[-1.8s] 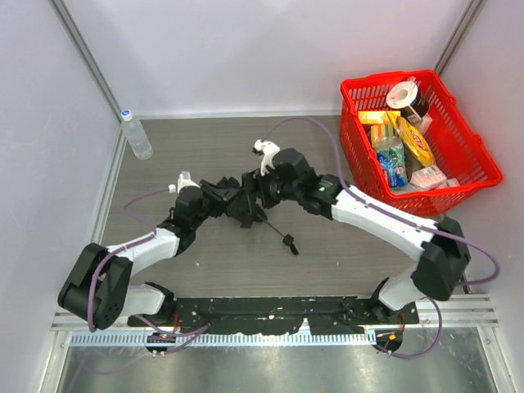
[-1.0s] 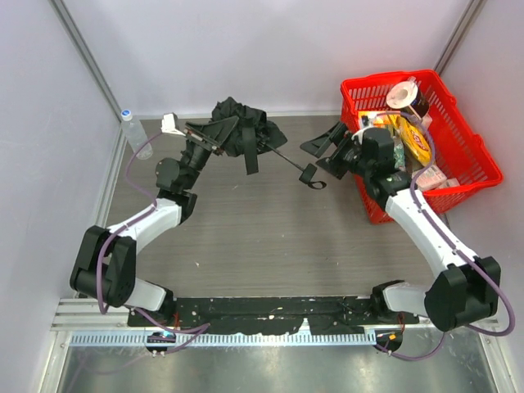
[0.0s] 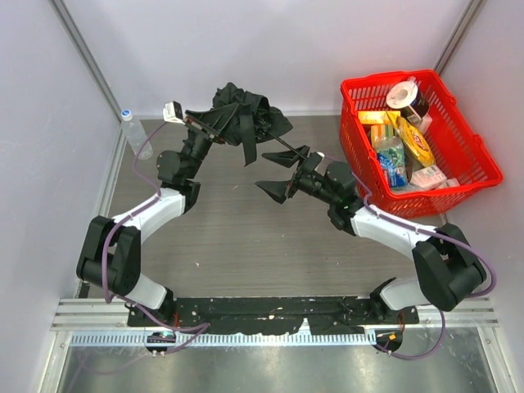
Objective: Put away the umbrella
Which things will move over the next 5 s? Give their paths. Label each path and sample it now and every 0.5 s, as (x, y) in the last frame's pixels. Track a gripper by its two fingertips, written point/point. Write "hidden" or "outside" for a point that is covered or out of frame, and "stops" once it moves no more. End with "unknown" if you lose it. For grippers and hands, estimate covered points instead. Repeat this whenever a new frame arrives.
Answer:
black folding umbrella: (251, 121) (259, 124) (264, 128) (270, 128) (275, 127) (284, 131) (279, 149) (272, 173) (269, 184) (262, 186) (260, 218)
robot's left gripper: (240, 106)/(236, 103) (249, 110)/(246, 108) (255, 113)/(252, 111) (260, 113)/(258, 111) (267, 113)/(264, 111) (275, 116)/(272, 113) (274, 136)/(270, 132) (263, 160)/(262, 155) (258, 175)/(260, 170) (250, 177)/(254, 171) (250, 206)/(254, 200)
robot's right gripper: (262, 156)/(256, 182) (255, 156)/(248, 181) (262, 158)/(254, 183) (264, 157)/(255, 181) (262, 163)/(257, 173) (258, 159)/(258, 160) (273, 150)/(273, 150) (284, 153)/(284, 153) (283, 158)/(283, 158) (259, 163)/(259, 163) (252, 202)/(252, 202)

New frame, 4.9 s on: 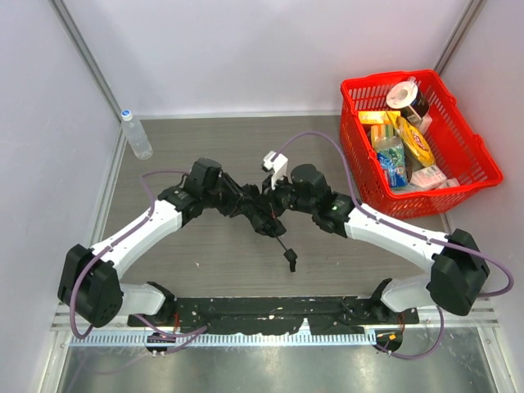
black folding umbrella: (260, 214) (255, 242) (243, 243) (239, 251) (242, 263) (237, 234) (239, 204) (250, 197) (249, 198) (250, 199) (236, 179)
robot's left gripper: (250, 206)/(254, 200) (247, 233)/(253, 227) (238, 240)/(245, 235) (230, 241)/(237, 236) (232, 252)/(240, 248) (232, 228)/(239, 223) (233, 191)/(239, 187) (243, 186)/(249, 182) (243, 190)/(249, 186) (244, 190)/(249, 185) (227, 172)/(234, 171)
robot's right gripper: (252, 202)/(252, 202) (249, 232)/(249, 232) (243, 238)/(243, 238) (237, 239)/(237, 237) (240, 251)/(239, 249) (255, 242)/(257, 218) (270, 200)/(291, 181) (242, 201)/(254, 190) (238, 204)/(258, 189) (245, 204)/(254, 197) (269, 191)/(295, 181)

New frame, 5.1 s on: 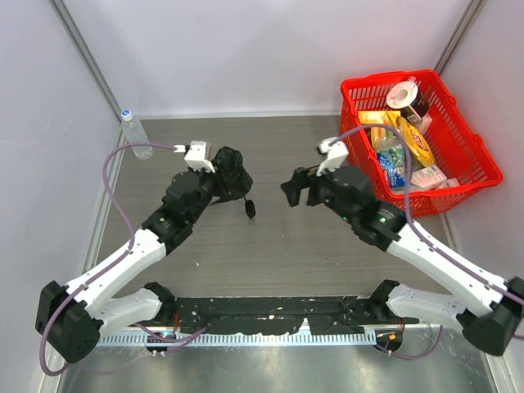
black folding umbrella: (233, 176) (244, 172) (237, 173) (243, 191) (246, 191) (243, 183) (232, 165) (231, 156) (236, 150) (248, 140) (248, 130)
robot's left gripper: (227, 168)/(235, 168) (240, 168)/(248, 170) (226, 159)/(232, 157) (234, 178)/(238, 176) (239, 182)/(241, 183) (237, 173)/(239, 174) (225, 154)/(229, 153) (225, 150)/(227, 146) (226, 142)/(225, 137) (230, 134)/(226, 128) (232, 117)/(227, 112)
robot's right gripper: (282, 185)/(308, 177) (289, 195)/(315, 188) (281, 201)/(299, 194) (271, 190)/(288, 181) (273, 199)/(275, 187) (273, 205)/(273, 205) (243, 168)/(243, 168) (213, 180)/(213, 180) (221, 178)/(221, 178) (232, 193)/(242, 186) (278, 207)/(298, 198)

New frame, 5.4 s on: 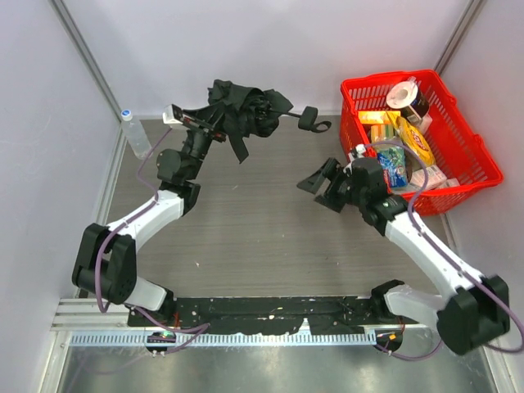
black folding umbrella: (253, 113) (262, 122) (267, 127) (272, 132) (274, 144) (274, 169) (271, 190) (265, 202) (261, 219) (257, 237) (254, 243)
robot's left gripper: (236, 101)/(231, 97) (247, 109)/(241, 105) (254, 113)/(249, 110) (261, 117)/(255, 113) (263, 127)/(257, 122) (265, 158)/(262, 151) (258, 183)/(260, 176) (253, 192)/(256, 185) (251, 218)/(255, 211) (247, 230)/(252, 223) (246, 237)/(251, 230)
robot's right gripper: (299, 186)/(315, 199) (271, 157)/(270, 185) (252, 170)/(252, 192) (250, 174)/(250, 179) (258, 172)/(258, 172) (286, 152)/(286, 152) (284, 149)/(284, 149) (266, 169)/(266, 169) (251, 211)/(251, 210) (241, 225)/(241, 224) (241, 233)/(242, 233)

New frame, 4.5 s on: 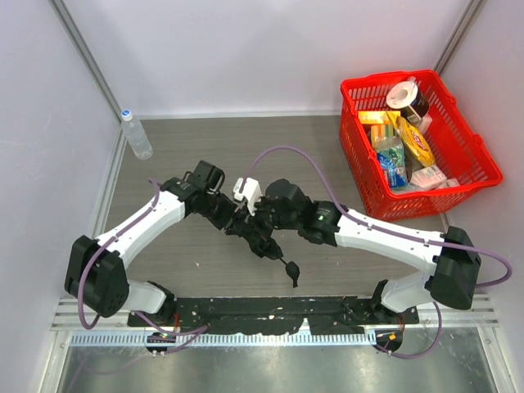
black folding umbrella: (256, 238) (254, 244) (251, 245) (255, 227) (244, 217) (240, 180) (249, 194) (251, 196) (263, 194) (274, 193) (281, 192)
robot's left gripper: (247, 232)/(252, 224) (245, 237)/(250, 230) (240, 239)/(246, 232) (245, 224)/(249, 216) (233, 211)/(238, 204) (235, 171)/(243, 172) (245, 185)/(253, 188) (244, 190)/(252, 191) (264, 174)/(267, 172) (266, 188)/(271, 172) (230, 202)/(247, 189)
robot's right gripper: (241, 226)/(241, 226) (241, 234)/(241, 233) (236, 237)/(237, 236) (238, 266)/(240, 263) (243, 249)/(246, 244) (279, 210)/(286, 206) (289, 212)/(296, 208) (291, 214)/(299, 211) (292, 213)/(300, 210) (296, 212)/(304, 209) (288, 204)/(298, 202)

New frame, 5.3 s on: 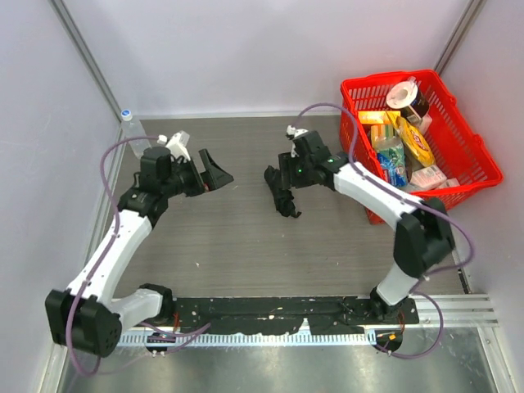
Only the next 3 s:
black folding umbrella: (281, 192) (277, 190) (240, 191) (212, 239) (210, 250) (213, 247) (215, 245)
robot's left gripper: (211, 184)/(232, 177) (207, 189)/(228, 185) (206, 193)/(227, 189) (172, 179)/(199, 179) (177, 181)/(203, 179) (174, 181)/(200, 179) (163, 168)/(189, 168)
robot's right gripper: (281, 186)/(297, 182) (275, 192)/(284, 190) (241, 182)/(245, 182) (201, 251)/(204, 250) (209, 252)/(217, 247) (239, 217)/(252, 210) (324, 177)/(351, 169)

